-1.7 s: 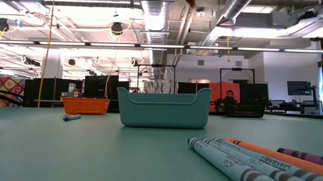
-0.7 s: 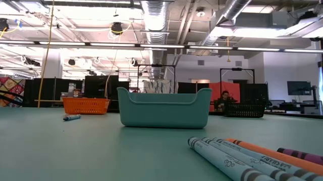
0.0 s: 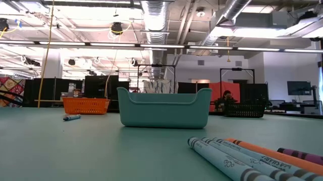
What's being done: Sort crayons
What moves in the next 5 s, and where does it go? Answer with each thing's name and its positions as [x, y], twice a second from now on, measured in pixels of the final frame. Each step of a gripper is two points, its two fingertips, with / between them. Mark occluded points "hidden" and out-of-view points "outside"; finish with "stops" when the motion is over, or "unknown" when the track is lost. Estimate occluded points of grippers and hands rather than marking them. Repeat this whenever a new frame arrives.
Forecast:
blue crayon: [72, 118] [72, 118] [72, 118] [72, 118] [72, 118] [72, 118] [73, 118] [75, 118] [76, 118] [77, 119] [89, 118]
orange crayon: hidden [117, 77] [103, 82] [90, 91] [82, 96] [76, 103] [72, 109] [68, 116] [69, 116] [72, 115] [93, 115]
robot's left gripper: outside [134, 70]/[134, 70] [104, 86]/[104, 87] [89, 91]/[89, 92] [86, 92]/[86, 93] [79, 101]/[81, 101] [78, 104]/[84, 103] [73, 117]/[80, 118] [75, 116]/[77, 117] [82, 114]/[82, 114] [108, 83]/[108, 83]
robot's right gripper: outside [205, 30]/[209, 31] outside outside outside outside outside outside outside outside outside

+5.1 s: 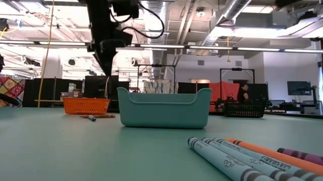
orange crayon: [97, 116] [98, 117] [98, 117] [98, 117] [93, 117] [94, 116] [97, 104] [98, 89] [93, 88] [88, 88] hidden
robot's left gripper: [109, 76]/[109, 76] [91, 96]/[91, 96] [109, 103]/[109, 104] [109, 112]/[109, 113] [102, 119]/[102, 120] [103, 120]/[103, 120] [105, 105]/[105, 105] [108, 92]/[108, 92] [103, 88]/[103, 88] [97, 88]/[97, 88] [95, 88]/[95, 89]
robot's right gripper: outside/[280, 2] outside/[271, 6] outside/[272, 5] outside/[278, 0] outside outside outside/[273, 1] outside/[274, 3] stops

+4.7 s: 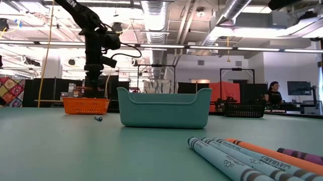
blue crayon: [98, 119] [98, 119] [98, 119] [98, 119] [98, 119] [97, 118] [101, 113] [117, 82] [143, 38] hidden hidden
robot's left gripper: [96, 88]/[96, 89] [97, 88]/[96, 88] [106, 85]/[100, 85] [102, 106]/[93, 108] [97, 115]/[89, 116] [93, 119]/[89, 119] [94, 113]/[94, 113] [109, 88]/[109, 88] [145, 30]/[145, 30] outside outside
robot's right gripper: outside/[272, 5] outside/[272, 4] outside/[263, 9] outside/[257, 5] outside/[254, 3] outside/[252, 4] outside/[246, 5] [226, 11]/[227, 17] [206, 10]/[211, 13] outside outside

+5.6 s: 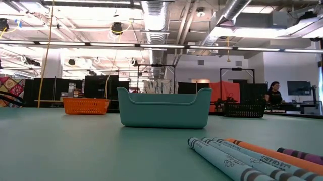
blue crayon: hidden hidden [167, 35] [170, 65] [173, 94] hidden hidden hidden hidden hidden hidden
robot's left gripper: outside [144, 28]/[133, 25] [63, 93]/[40, 91] [95, 2]/outside [80, 15]/[42, 1] [80, 21]/[42, 10] [92, 24]/[61, 20] [104, 23]/[77, 16] stops
robot's right gripper: outside outside [151, 24]/[151, 24] [151, 67]/[151, 67] [161, 93]/[161, 93] [170, 56]/[173, 61] outside/[316, 51] outside outside outside outside

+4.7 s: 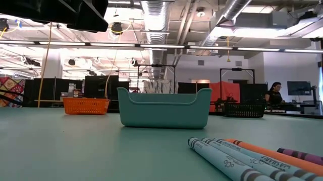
orange crayon: hidden hidden [296, 66] [257, 27] hidden hidden hidden hidden hidden hidden [98, 87]
robot's left gripper: [104, 25]/[76, 18] [104, 26]/[77, 19] [116, 34]/[99, 32] [130, 7]/[118, 4] outside outside outside outside [154, 1]/[154, 1] [116, 64]/[116, 64] [104, 87]/[104, 87]
robot's right gripper: outside outside outside [262, 36]/[262, 36] outside outside outside outside [180, 12]/[181, 16] [229, 13]/[223, 20] outside/[260, 10]

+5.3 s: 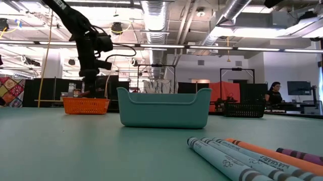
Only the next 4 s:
purple crayon: [306, 157] [306, 157] [306, 157] [306, 157] [306, 157] [310, 157] [313, 154] hidden hidden
robot's left gripper: [94, 93]/[94, 93] [91, 95]/[91, 95] [92, 94]/[92, 95] [104, 94]/[103, 94] [120, 87]/[118, 89] [136, 68]/[133, 69] [140, 53]/[136, 54] [139, 51]/[134, 52] [138, 47]/[133, 48]
robot's right gripper: outside/[267, 5] outside/[310, 23] outside outside outside outside outside outside outside

